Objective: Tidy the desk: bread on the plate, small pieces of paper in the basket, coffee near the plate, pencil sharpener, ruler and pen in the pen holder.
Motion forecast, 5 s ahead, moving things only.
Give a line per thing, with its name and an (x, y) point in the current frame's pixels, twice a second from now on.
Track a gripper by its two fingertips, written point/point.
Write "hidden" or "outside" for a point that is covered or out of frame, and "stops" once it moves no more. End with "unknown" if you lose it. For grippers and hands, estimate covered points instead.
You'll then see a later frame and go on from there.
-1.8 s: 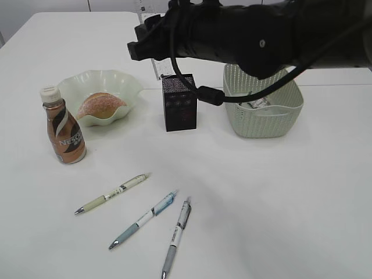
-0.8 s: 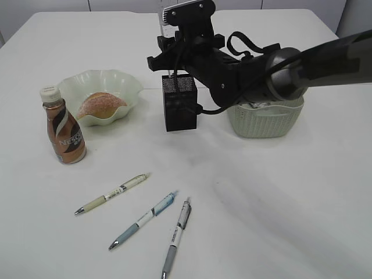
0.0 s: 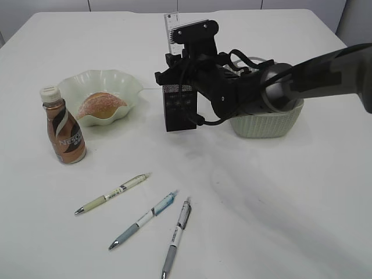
clear plastic ruler: (176, 52) (176, 54) (175, 67) (173, 80) (172, 94) stops
robot's left gripper: outside outside outside outside outside/(5, 147) (58, 140)/(79, 154) (86, 170)/(102, 183) (106, 172)/(121, 185) (115, 183)/(129, 196) (114, 189)/(128, 203) (114, 193)/(128, 206)
robot's right gripper: (170, 58)/(182, 54) (170, 59)/(185, 55) (168, 58)/(186, 53) (167, 20)/(187, 16) (182, 40)/(204, 35) (196, 77)/(217, 72) stops

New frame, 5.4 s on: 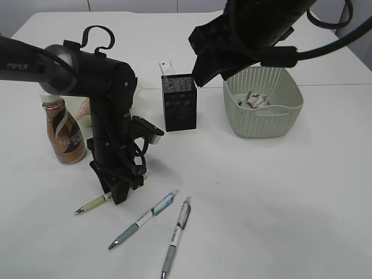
pale yellow-green pen: (112, 194) (114, 196) (131, 195) (137, 166) (143, 137) (149, 108) (162, 55) (174, 46) (179, 61) (180, 64) (181, 73)
robot's left gripper: (116, 196)/(124, 204) (117, 201)/(119, 203) (135, 194)/(138, 195) (136, 168)/(139, 169) (134, 158)/(137, 159) (152, 114)/(154, 115) (165, 46)/(169, 47) (182, 48)/(185, 49) (184, 65)/(187, 65) (185, 68)/(188, 69) (184, 72)/(190, 73)
robot's right gripper: (197, 78)/(218, 73) (200, 79)/(221, 73) (200, 79)/(221, 74) (199, 81)/(220, 75) (198, 81)/(220, 75) (198, 80)/(219, 75) (193, 66)/(214, 62) (202, 65)/(223, 58) (220, 59)/(242, 51) stops

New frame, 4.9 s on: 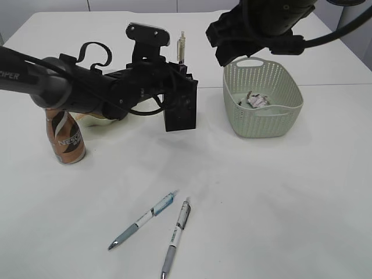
pale yellow-green pen: (181, 69) (181, 90) stops
blue and white pen: (144, 220) (144, 220) (144, 220) (144, 220) (144, 220) (144, 220) (144, 220) (144, 220) (144, 220) (137, 234) (130, 218)
robot's left gripper: (185, 71)/(189, 72) (178, 74)/(195, 78) (168, 64)/(186, 69) (141, 127)/(159, 136) (128, 164)/(144, 176) (139, 197)/(154, 211) (144, 203)/(159, 216) (145, 213)/(160, 225) (152, 217)/(155, 220) (142, 233)/(145, 235) (139, 213)/(142, 215)
robot's right gripper: (221, 59)/(243, 51) (221, 58)/(242, 50) (221, 54)/(243, 46) (231, 68)/(254, 61) (242, 85)/(266, 77) (247, 91)/(270, 82) stops

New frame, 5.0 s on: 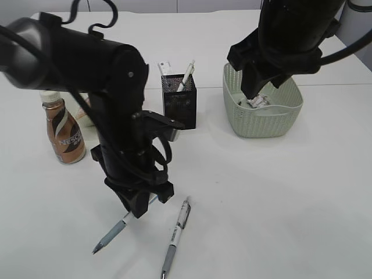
blue and white pen: (130, 218) (133, 178) (153, 101) (163, 44) (178, 57) (176, 64) (174, 71) (178, 79) (181, 87) (185, 94) hidden
robot's left gripper: (139, 213)/(142, 215) (136, 179)/(139, 181) (154, 101)/(157, 102) (166, 41)/(169, 41) (182, 55)/(185, 55) (177, 67)/(180, 67) (175, 67)/(183, 69) (169, 65)/(188, 69) (164, 75)/(184, 82) (159, 129)/(178, 137) (168, 159)/(189, 169)
robot's right gripper: (248, 92)/(270, 82) (246, 90)/(269, 81) (242, 84)/(264, 75) (242, 80)/(264, 70) (243, 77)/(264, 67) (243, 77)/(264, 66) (243, 76)/(264, 66) (243, 76)/(264, 66) (244, 82)/(266, 72) (261, 68)/(284, 58) (330, 49)/(355, 42)

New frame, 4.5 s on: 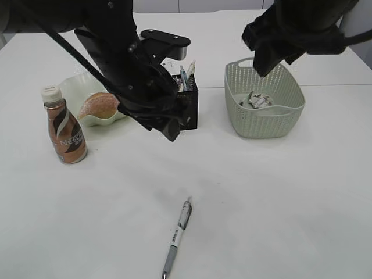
grey and white pen: (176, 238) (176, 238) (176, 238) (176, 238) (176, 238) (177, 239) (177, 241) (175, 230) (159, 209) (149, 178) (139, 104)
robot's left gripper: (159, 130)/(178, 139) (168, 161)/(189, 171) (171, 213)/(194, 222) (172, 233)/(195, 242) (173, 237)/(194, 246) (174, 241)/(193, 248) (179, 245)/(186, 247) (177, 243)/(181, 245) (170, 204)/(174, 205) (141, 184)/(145, 186) (144, 98)/(147, 99)
robot's right gripper: (264, 67)/(286, 56) (332, 49)/(358, 42) (336, 46)/(362, 40) (335, 46)/(361, 40) (335, 46)/(360, 40) (335, 46)/(360, 40) (335, 46)/(360, 40) (335, 46)/(360, 40) (335, 45)/(360, 40) (334, 44)/(360, 39) (333, 42)/(358, 36)

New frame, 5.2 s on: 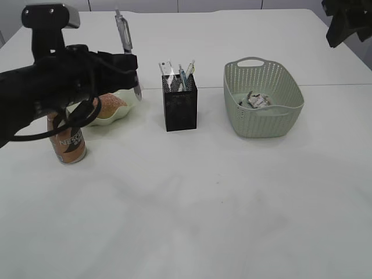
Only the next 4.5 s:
grey and white pen: (129, 55) (168, 47) (173, 53) (176, 59) (177, 64) (180, 80) (182, 95) stops
robot's left gripper: (136, 63)/(139, 63) (173, 50)/(175, 50) (181, 58)/(184, 58) (181, 66)/(183, 66) (182, 69)/(185, 69) (178, 71)/(190, 73) (170, 57)/(186, 61) (119, 27)/(139, 33) outside outside
robot's right gripper: (332, 40)/(357, 35) (331, 37)/(356, 32) (330, 35)/(355, 29) (330, 34)/(355, 29) (330, 34)/(355, 28) (329, 33)/(354, 27) (327, 29)/(353, 24) outside outside outside

